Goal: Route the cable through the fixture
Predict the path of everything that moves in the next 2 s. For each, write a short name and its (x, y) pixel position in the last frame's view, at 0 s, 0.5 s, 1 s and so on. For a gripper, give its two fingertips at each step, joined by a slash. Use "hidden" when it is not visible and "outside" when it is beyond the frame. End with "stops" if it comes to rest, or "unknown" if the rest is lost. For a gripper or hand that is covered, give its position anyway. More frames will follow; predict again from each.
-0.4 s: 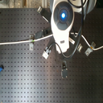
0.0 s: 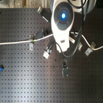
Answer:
white cable with colored tape marks: (55, 34) (53, 38) (52, 39) stops
robot gripper: (61, 31)/(61, 34) (55, 36)/(56, 38) (53, 37)/(54, 40) (52, 38)/(53, 40) (51, 38)/(52, 40)

